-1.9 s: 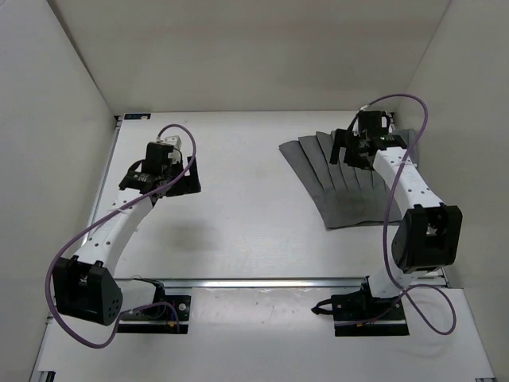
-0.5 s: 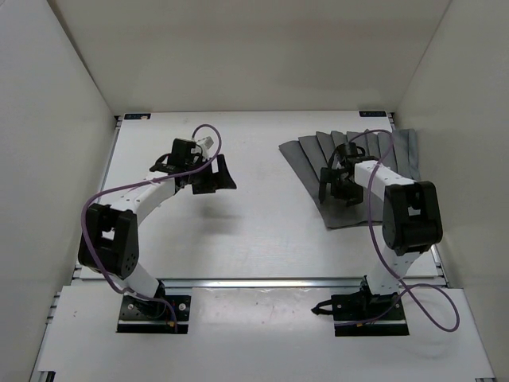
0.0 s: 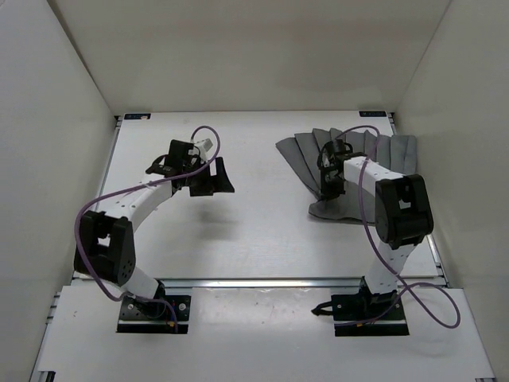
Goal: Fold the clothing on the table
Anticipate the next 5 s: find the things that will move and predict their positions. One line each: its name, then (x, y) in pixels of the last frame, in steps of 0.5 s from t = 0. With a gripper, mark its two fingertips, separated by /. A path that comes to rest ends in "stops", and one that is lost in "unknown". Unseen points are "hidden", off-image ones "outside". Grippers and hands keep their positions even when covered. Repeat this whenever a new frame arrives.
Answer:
grey pleated skirt: (350, 172) (305, 189) (288, 191) (284, 191) (284, 191) (284, 191) (285, 190) (279, 190) (271, 185) (259, 175) (259, 154)
robot's left gripper: (214, 193)/(235, 190) (219, 208)/(239, 205) (209, 210)/(229, 207) (209, 223)/(230, 219) (215, 229)/(233, 224) (224, 224)/(236, 221) (227, 222)/(227, 222) (221, 225)/(221, 225) (218, 224)/(218, 224) (210, 208)/(210, 208) (209, 211)/(209, 211)
robot's right gripper: (322, 199)/(322, 199) (270, 186)/(270, 186) (230, 203)/(249, 199) (295, 189)/(316, 194) (318, 222)/(337, 235) (314, 238)/(331, 249) (312, 237)/(328, 248) (307, 243)/(320, 252) (308, 251)/(308, 251) (315, 212)/(316, 213) (308, 200)/(308, 200)

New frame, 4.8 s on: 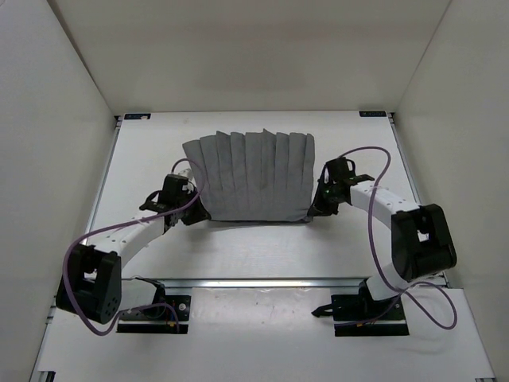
grey pleated skirt: (254, 176) (265, 126) (263, 145) (260, 171) (268, 129) (263, 190) (260, 236) (260, 233) stops
robot's left gripper: (209, 216)/(209, 216) (218, 132)/(218, 132) (209, 156)/(209, 156) (208, 210)/(208, 210) (215, 91)/(215, 91) (205, 215)/(205, 215) (204, 222)/(204, 222) (204, 206)/(211, 204) (202, 191)/(223, 187) (229, 218)/(229, 218) (227, 220)/(227, 220)
robot's right gripper: (310, 213)/(310, 213) (312, 104)/(313, 104) (321, 167)/(322, 167) (319, 206)/(319, 206) (338, 82)/(338, 82) (319, 223)/(319, 222) (319, 218)/(319, 218) (313, 214)/(316, 214) (306, 209)/(325, 213) (315, 231)/(316, 232) (309, 250)/(309, 250)

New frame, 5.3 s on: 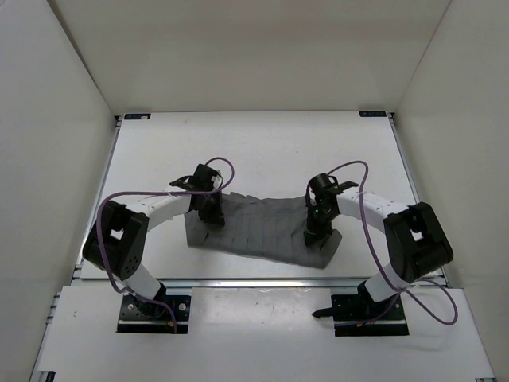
grey pleated skirt: (260, 228) (258, 214) (257, 201) (257, 201) (257, 201) (255, 201) (264, 188) (269, 185) (270, 188) (268, 190) (259, 192)
robot's left gripper: (224, 222)/(224, 222) (227, 214)/(227, 214) (228, 196)/(228, 196) (215, 199)/(215, 199) (210, 205)/(210, 205) (209, 208)/(209, 208) (229, 199)/(229, 199) (256, 188)/(256, 188) (257, 188)/(257, 188) (253, 192)/(253, 192) (229, 190)/(230, 189)
robot's right gripper: (306, 242)/(306, 242) (305, 211)/(305, 211) (302, 188)/(317, 194) (313, 203)/(332, 210) (313, 200)/(331, 206) (314, 199)/(317, 200) (312, 172)/(313, 172) (269, 165)/(269, 165) (257, 188)/(258, 188) (248, 183)/(248, 183) (242, 181)/(261, 181)

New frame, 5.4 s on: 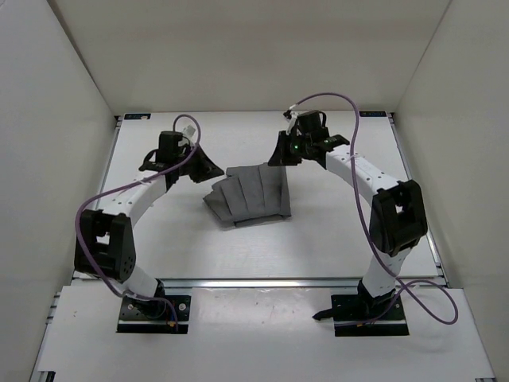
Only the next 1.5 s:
robot's left gripper: (224, 172)/(224, 172) (237, 213)/(237, 213) (224, 208)/(235, 205) (180, 177)/(209, 175)
robot's right gripper: (268, 163)/(268, 163) (273, 185)/(273, 185) (273, 179)/(279, 179) (293, 161)/(316, 162)

